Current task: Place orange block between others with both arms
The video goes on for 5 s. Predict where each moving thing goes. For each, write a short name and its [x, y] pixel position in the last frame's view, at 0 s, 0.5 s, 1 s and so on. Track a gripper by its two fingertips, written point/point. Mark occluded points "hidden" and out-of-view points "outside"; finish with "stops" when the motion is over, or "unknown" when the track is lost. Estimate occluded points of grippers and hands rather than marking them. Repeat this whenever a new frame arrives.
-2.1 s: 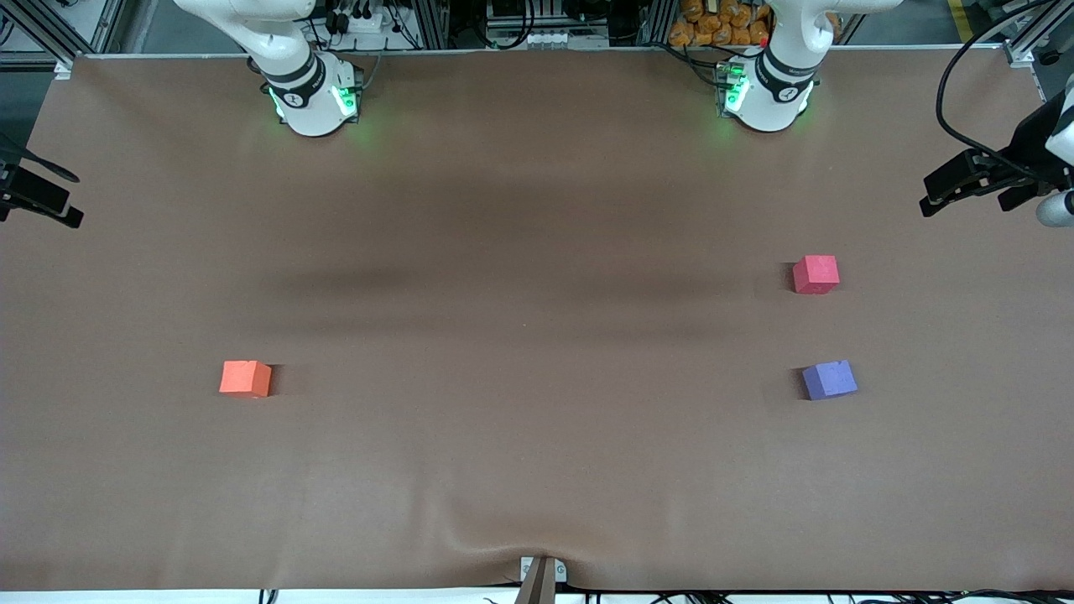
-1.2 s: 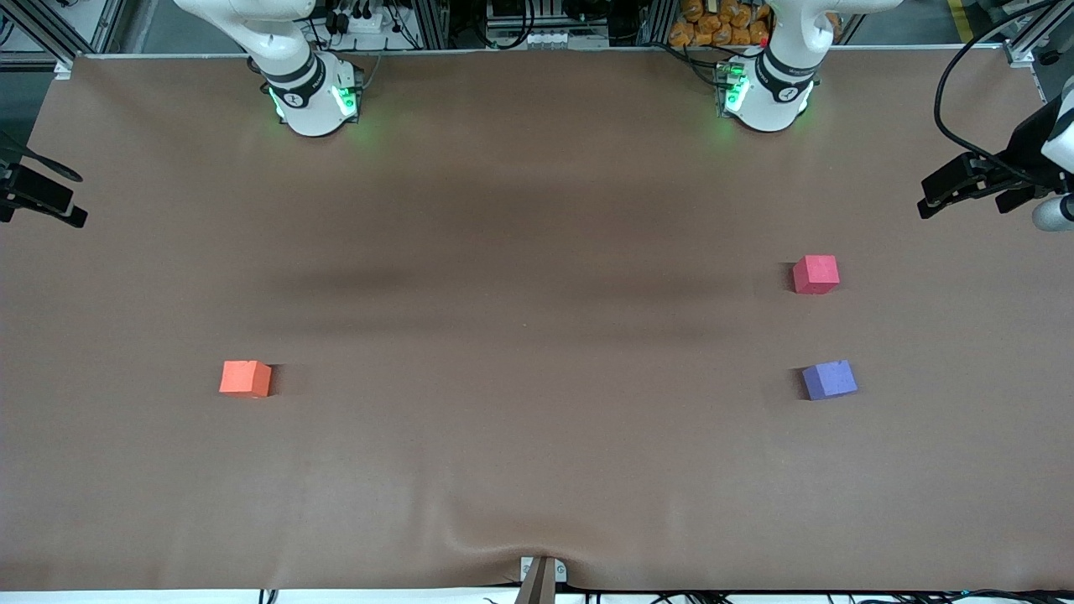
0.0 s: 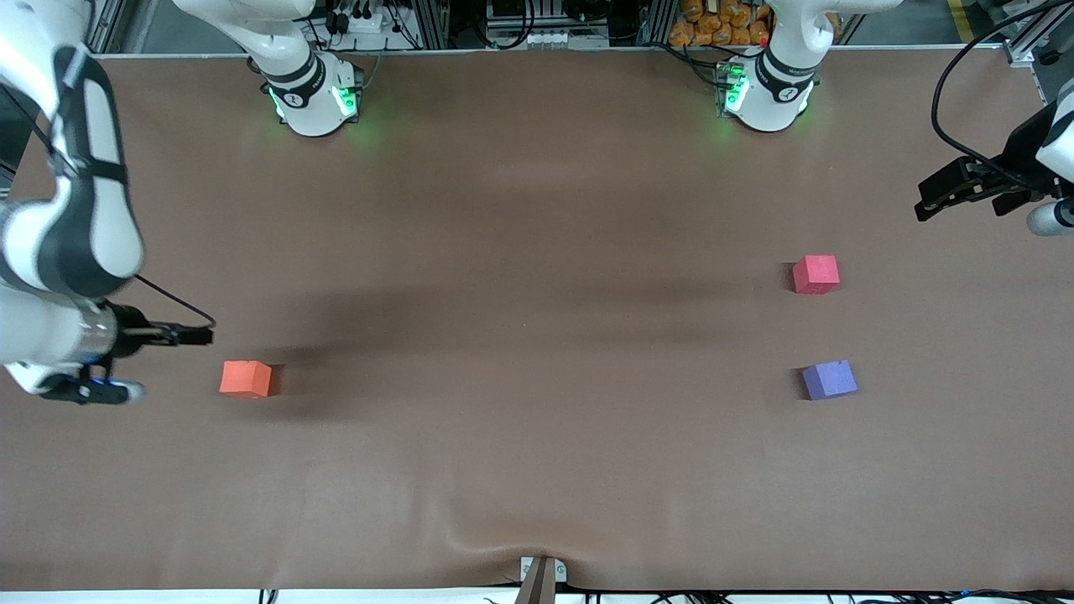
orange block: [247, 379] [247, 379] [247, 379] [247, 379] [247, 379] [251, 378] [274, 372] [320, 368] [416, 349] [530, 316] [557, 310]
robot's left gripper: [920, 216]/[992, 210] [919, 218]/[990, 211] [918, 219]/[989, 213] [919, 219]/[990, 213] [912, 219]/[983, 214] [909, 220]/[980, 215] [905, 226]/[975, 221] [907, 226]/[977, 221] [908, 227]/[978, 221] [904, 233]/[974, 228] [899, 236]/[969, 232]
robot's right gripper: [158, 331]/[209, 335] [194, 370]/[241, 371] [199, 381]/[245, 377] [207, 381]/[252, 376] [216, 377]/[260, 373] [232, 376]/[260, 374] [249, 364]/[277, 360] [299, 367]/[327, 356] [393, 366]/[420, 351] [513, 322]/[539, 311] [538, 309]/[565, 305]

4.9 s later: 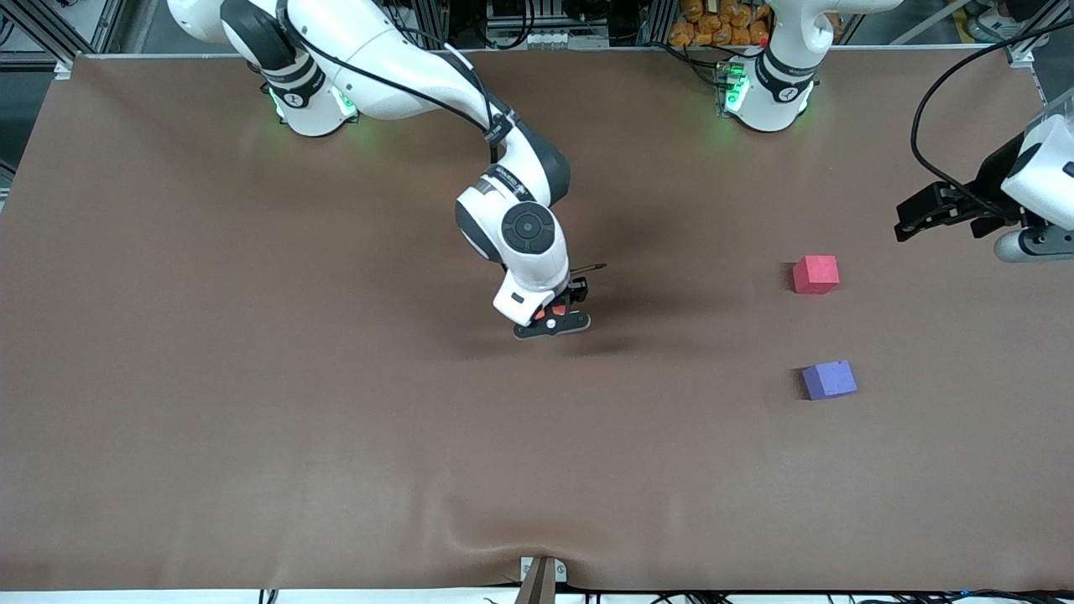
robot's left gripper: [900, 236]/[970, 232] [894, 239]/[964, 236] [887, 240]/[956, 237] [874, 244]/[943, 242] [855, 252]/[924, 252] [738, 278]/[800, 282] [705, 296]/[764, 299] [596, 321]/[649, 315] [559, 330]/[607, 322] [538, 334]/[583, 325] [534, 332]/[578, 324]
robot's right gripper: [537, 310]/[565, 305] [537, 321]/[564, 319] [532, 329]/[559, 327] [536, 328]/[563, 326] [532, 323]/[574, 319] [533, 330]/[577, 326] [478, 350]/[526, 345] [412, 383]/[463, 383] [340, 398]/[393, 394] [300, 411]/[354, 405] [182, 399]/[239, 392]

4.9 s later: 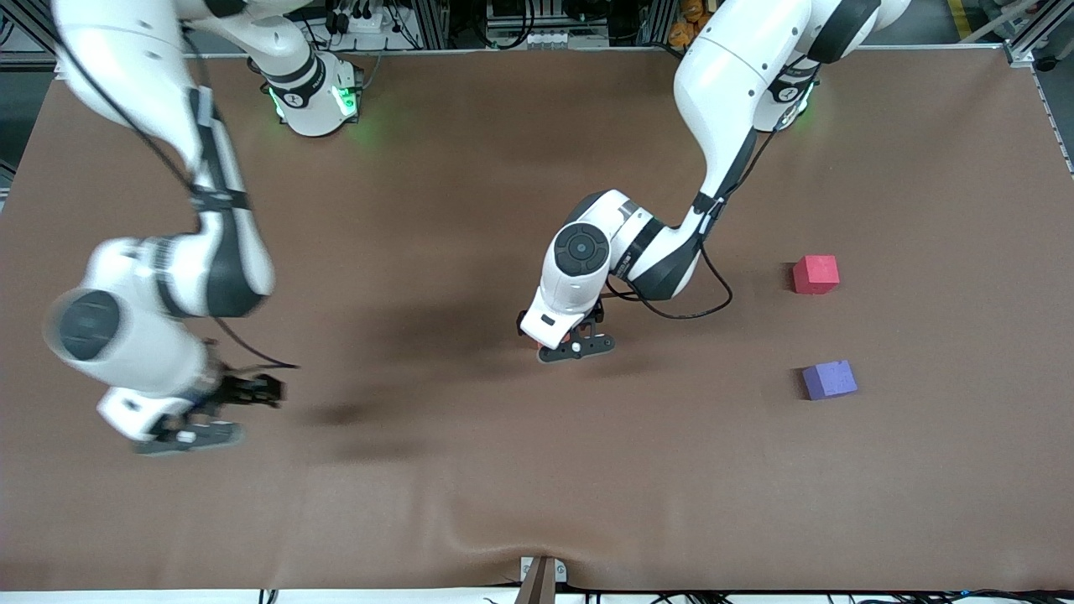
orange block: hidden hidden hidden hidden [693, 374] [774, 375] [845, 374] [856, 373] [851, 359] [838, 337] [830, 333]
robot's left gripper: [534, 332]/[578, 324] [536, 331]/[579, 322] [543, 329]/[569, 324] [555, 350]/[580, 344] [656, 369]/[686, 362] [773, 381]/[803, 375] [839, 376]/[868, 372] [842, 375]/[869, 373] [841, 362]/[868, 359] [827, 336]/[853, 334] [819, 332]/[844, 330]
robot's right gripper: [218, 409]/[274, 401] [136, 356]/[197, 349] [83, 304]/[147, 298] [38, 262]/[105, 258] [7, 254]/[76, 253] [32, 262]/[100, 257] [43, 261]/[111, 257] [57, 233]/[127, 230] [62, 226]/[130, 227] [61, 211]/[128, 212] [41, 203]/[109, 206]

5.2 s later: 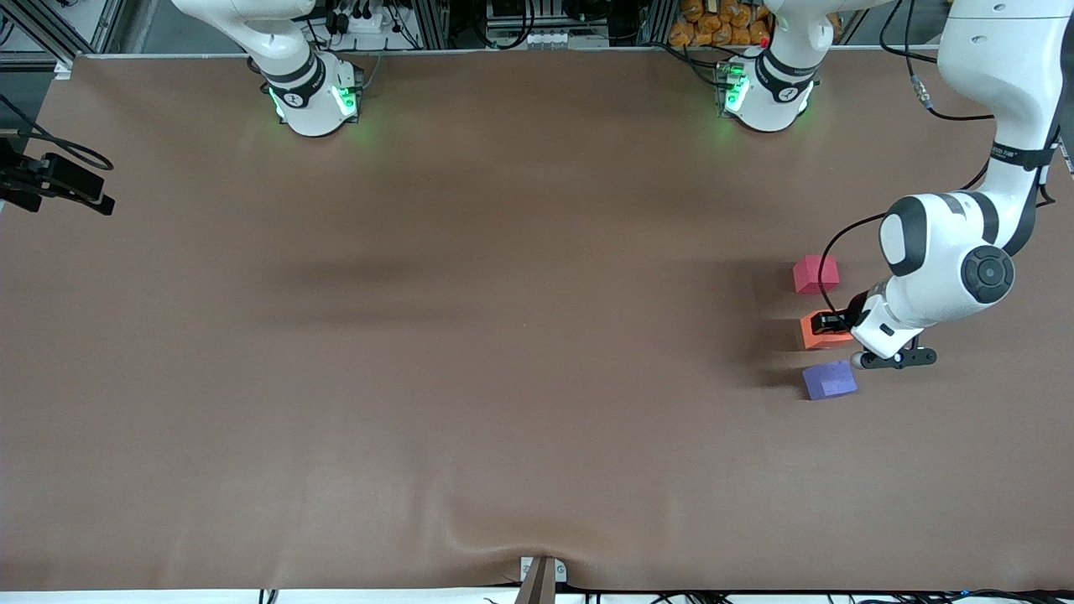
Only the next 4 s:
robot's left gripper: [816, 330]/[841, 328] [815, 328]/[839, 327] [811, 326]/[836, 326] [810, 331]/[848, 331] [860, 346]/[910, 344] [910, 330]/[969, 329] [940, 310]/[1005, 309] [940, 277]/[1008, 274] [948, 247]/[1019, 244]

